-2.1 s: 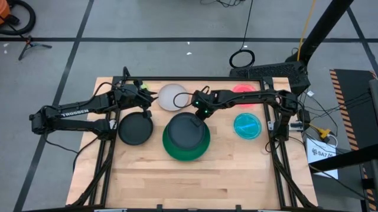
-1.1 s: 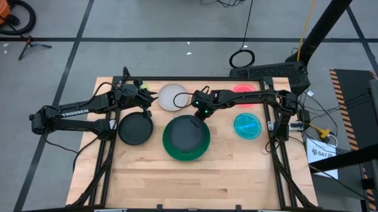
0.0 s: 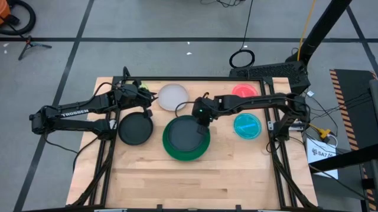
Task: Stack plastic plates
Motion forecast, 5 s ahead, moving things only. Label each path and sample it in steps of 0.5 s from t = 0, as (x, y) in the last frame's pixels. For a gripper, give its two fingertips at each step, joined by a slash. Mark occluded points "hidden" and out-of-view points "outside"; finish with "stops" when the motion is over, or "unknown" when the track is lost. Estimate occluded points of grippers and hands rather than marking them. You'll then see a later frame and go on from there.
robot's left gripper: (157, 94)/(158, 97) (159, 98)/(160, 101) (168, 105)/(169, 109) (165, 110)/(166, 114) (163, 104)/(163, 107) (164, 104)/(163, 109) (165, 106)/(164, 113) (165, 107)/(164, 114) (165, 108)/(165, 112) stops
robot's right gripper: (197, 122)/(198, 119) (203, 128)/(203, 125) (210, 124)/(210, 121) (213, 121)/(213, 117) stops

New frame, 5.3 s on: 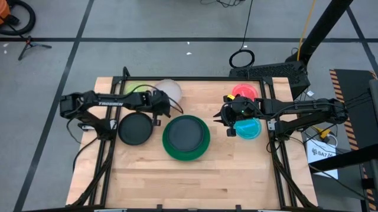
light gray plate: (167, 94) (176, 104) (182, 118) (184, 126) (185, 131) stops
robot's left gripper: (165, 110)/(165, 110) (173, 121)/(173, 121) (178, 135)/(178, 135) (179, 143)/(179, 143) (182, 148)/(181, 149) (181, 147)/(181, 148) (181, 147)/(181, 148) (182, 144)/(181, 149) (172, 139)/(172, 144) (165, 136)/(165, 141) (169, 134)/(169, 139)

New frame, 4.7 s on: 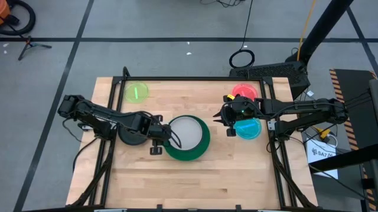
robot's left gripper: (165, 135)/(165, 140) (171, 134)/(171, 139) (169, 132)/(168, 137) (162, 125)/(162, 130) (157, 125)/(157, 130) stops
robot's right gripper: (213, 120)/(213, 117) (213, 120)/(213, 117) (209, 116)/(210, 113) (195, 117)/(196, 114) (183, 115)/(184, 112) (180, 115)/(181, 113) (180, 117)/(181, 114) (180, 120)/(181, 117) stops

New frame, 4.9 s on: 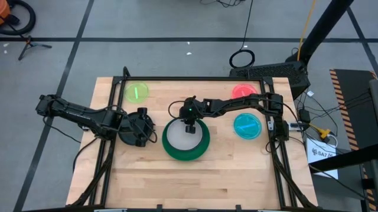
robot's left gripper: (156, 125)/(155, 130) (156, 125)/(156, 130) (157, 125)/(157, 130) (157, 125)/(157, 130) (157, 125)/(157, 130) (168, 133)/(168, 138) (175, 141)/(173, 146) (175, 141)/(174, 146) (176, 145)/(175, 148) (175, 146)/(175, 146) (168, 137)/(168, 137)
robot's right gripper: (181, 121)/(181, 118) (180, 126)/(180, 124) (181, 121)/(181, 119) (182, 125)/(182, 120) (182, 127)/(182, 122) (182, 127)/(182, 122) (182, 127)/(182, 122) (181, 127)/(181, 122) (181, 127)/(181, 122) (181, 127)/(181, 122) (187, 131)/(187, 126)

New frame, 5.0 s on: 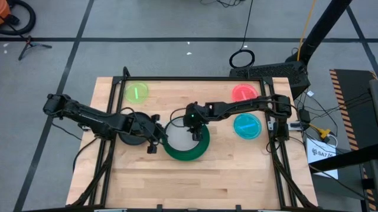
robot's left gripper: (168, 137)/(168, 137) (165, 133)/(165, 134) (168, 135)/(168, 136) (168, 140)/(168, 142) (169, 138)/(169, 141) (169, 138)/(167, 144) (171, 144)/(170, 150) (171, 145)/(170, 148) (172, 146)/(172, 146) (177, 148)/(177, 148) (179, 146)/(178, 150)
robot's right gripper: (187, 131)/(187, 126) (186, 131)/(186, 131) (183, 132)/(183, 132) (183, 132)/(183, 132) (183, 132)/(183, 132) (182, 131)/(182, 131) (183, 130)/(183, 130) (189, 132)/(189, 132) (200, 141)/(200, 141) (205, 157)/(205, 157) (207, 160)/(207, 160)

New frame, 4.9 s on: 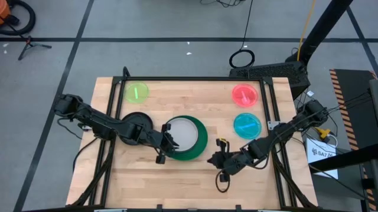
robot's left gripper: (179, 146)/(179, 149) (183, 148)/(183, 153) (186, 149)/(185, 154) (184, 147)/(185, 152) (184, 149)/(184, 154) (183, 150)/(183, 155) (183, 151)/(183, 152) (181, 147)/(181, 147) (176, 124)/(176, 124) (174, 118)/(174, 118) (174, 123)/(174, 124)
robot's right gripper: (207, 161)/(207, 161) (205, 152)/(205, 152) (203, 143)/(203, 143) (202, 144)/(202, 144) (202, 144)/(202, 144) (202, 144)/(202, 144) (202, 144)/(202, 144) (204, 137)/(204, 137) (199, 120)/(199, 120) (188, 117)/(189, 113) (189, 121)/(190, 116)

